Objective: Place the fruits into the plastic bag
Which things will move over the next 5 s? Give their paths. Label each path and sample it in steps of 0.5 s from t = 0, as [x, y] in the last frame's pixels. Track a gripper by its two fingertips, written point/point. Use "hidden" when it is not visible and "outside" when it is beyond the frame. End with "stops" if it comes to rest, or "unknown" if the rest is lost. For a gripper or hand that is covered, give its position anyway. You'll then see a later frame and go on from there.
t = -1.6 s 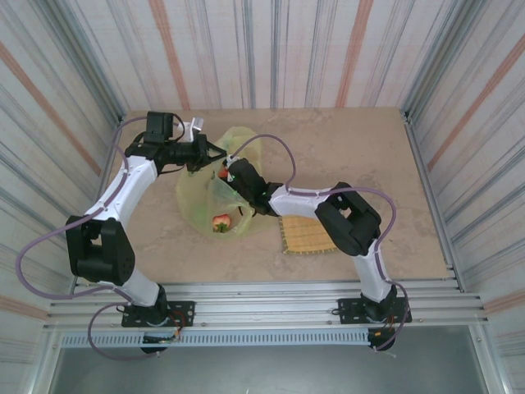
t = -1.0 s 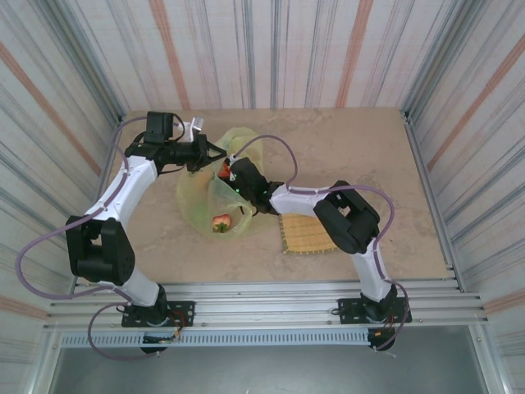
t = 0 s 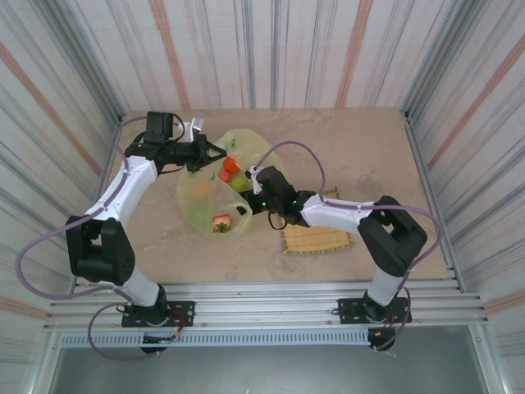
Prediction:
yellow-orange mango: hidden hidden hidden [310, 204] [310, 204] [310, 206] [308, 209] [305, 210] [294, 204] [282, 198] [269, 192]
robot's right gripper: [233, 201]/[249, 196] [244, 209]/[258, 200] [271, 198]/[289, 189] [305, 193]/[333, 188] [300, 196]/[326, 194] [294, 201]/[319, 198] [293, 209]/[316, 205] [295, 213]/[314, 209] [298, 207]/[315, 203] [292, 196]/[309, 191] [261, 212]/[275, 202]

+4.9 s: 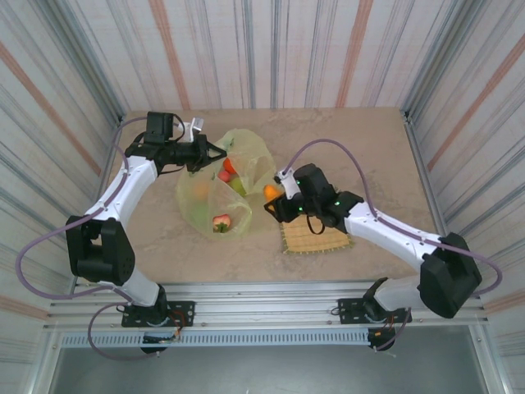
yellow-orange mango: [273, 193] [254, 189] [235, 185] [229, 174] [226, 167] [225, 169] [225, 172] stops
robot's right gripper: [266, 208]/[280, 198] [242, 217]/[254, 206] [228, 203]/[241, 193] [221, 183]/[236, 177] [217, 177]/[234, 173] [214, 177]/[235, 174] [217, 181]/[238, 177] [233, 195]/[251, 188] [253, 209]/[268, 199] [268, 202]/[282, 189] [265, 190]/[281, 174]

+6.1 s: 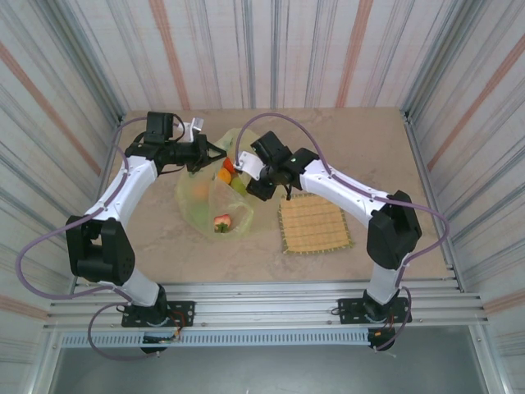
translucent yellow-green plastic bag: [223, 183] [222, 183] [222, 182] [222, 182] [223, 182] [223, 182] [225, 181] [232, 172] [240, 164] [237, 157] [235, 151]
yellow-orange mango: [224, 176] [224, 176] [224, 174] [223, 174] hidden hidden hidden hidden hidden hidden [228, 163]
red-orange round fruit: [231, 165] [231, 165] [231, 165] [232, 164] [232, 164] [232, 164] [237, 166] [259, 173] [282, 181] [268, 168] [255, 157]
yellow-green pear: [239, 185] [239, 185] [239, 185] [240, 185] [240, 185] [240, 185] hidden hidden [269, 193] [258, 181] [248, 170]
red strawberry with green top: [222, 223] [222, 223] [222, 222] [223, 222] hidden hidden hidden hidden [256, 211] [245, 205] [235, 199]
light orange round fruit: [201, 190] [201, 190] [201, 190] hidden [201, 190] [201, 190] [205, 192] [223, 198] [242, 204] [225, 190] [210, 178]
green round fruit: [199, 213] [199, 213] [199, 213] hidden hidden hidden hidden hidden [230, 224] [221, 212] [214, 202]
robot's left gripper: [225, 154]/[225, 154] [225, 154]/[225, 154] [209, 153]/[221, 145] [206, 168]/[229, 181] [234, 196]/[246, 222] [237, 182]/[247, 205] [241, 191]/[242, 194] [206, 160]/[206, 160] [184, 140]/[185, 140] [196, 139]/[196, 139] [202, 149]/[202, 149]
robot's right gripper: [251, 192]/[258, 175] [255, 185]/[256, 184] [253, 179]/[253, 179] [251, 170]/[251, 170] [248, 169]/[248, 169] [249, 171]/[249, 171] [249, 171]/[249, 171] [260, 139]/[260, 139] [262, 90]/[262, 90] [264, 85]/[264, 85] [263, 96]/[263, 96]

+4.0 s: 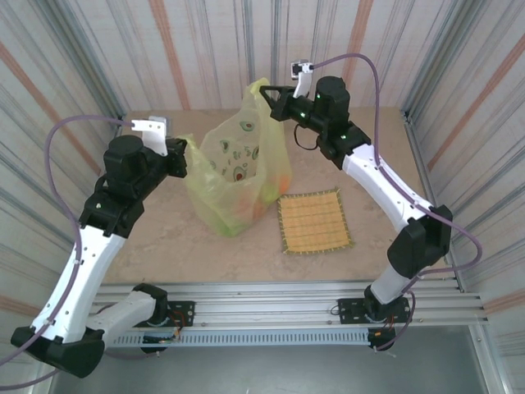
translucent yellow-green plastic bag: [240, 164] [237, 157] [235, 151] [237, 154] [242, 160] [241, 161] stops
red-orange round fruit: [282, 181] [268, 168] [255, 157] stops
yellow-green pear: [269, 193] [258, 181] [248, 170] [248, 172] [250, 173] stops
red strawberry with green top: [256, 211] [245, 205] [235, 199] stops
light orange round fruit: [242, 204] [225, 190] [210, 178] [213, 177] stops
green round fruit: [230, 224] [221, 212] [214, 202] stops
robot's left gripper: [185, 140]/[185, 140] [196, 139]/[196, 139] [202, 149]/[202, 149] [187, 153]/[210, 157] [170, 165]/[200, 168] [159, 180]/[188, 172] [136, 189]/[165, 180] [151, 188]/[179, 185] [160, 184]/[187, 184] stops
robot's right gripper: [262, 90]/[262, 90] [263, 85]/[263, 85] [263, 96]/[263, 96] [263, 97]/[274, 99] [281, 101]/[306, 97] [329, 150]/[359, 151] [352, 178]/[381, 184] stops

